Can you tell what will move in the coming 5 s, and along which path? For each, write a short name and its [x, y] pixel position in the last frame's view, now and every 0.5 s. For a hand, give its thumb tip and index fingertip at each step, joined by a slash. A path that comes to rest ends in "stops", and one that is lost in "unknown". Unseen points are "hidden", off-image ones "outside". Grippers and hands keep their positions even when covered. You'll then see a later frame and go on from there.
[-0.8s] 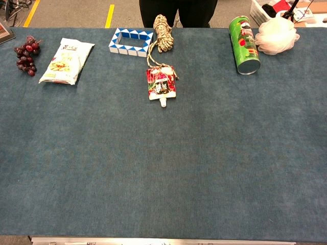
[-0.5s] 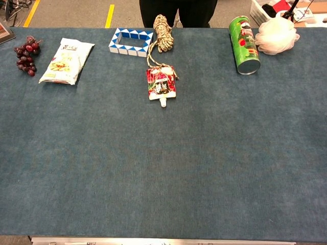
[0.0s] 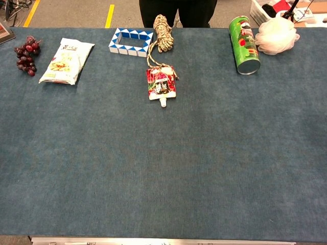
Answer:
left hand: outside outside outside outside outside outside outside outside [0, 59]/[38, 32] [0, 64]/[40, 39] [0, 71]/[48, 52]
right hand: outside [321, 99]/[319, 69] [325, 98]/[317, 69] [326, 86]/[314, 56] [326, 75]/[313, 42] [326, 70]/[309, 37] [325, 65]/[286, 32] [305, 71]/[253, 44] [274, 88]/[218, 70] [264, 108]/[206, 101] [260, 123]/[205, 133]

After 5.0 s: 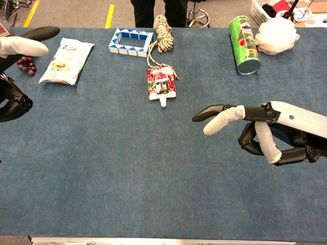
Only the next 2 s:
left hand: [0, 71]/[48, 52] [0, 73]/[49, 55] [0, 75]/[50, 58] stops
right hand: [260, 123]/[205, 133] [269, 109]/[215, 111] [280, 98]/[227, 95] [288, 95]/[236, 91] [288, 95]/[236, 91]

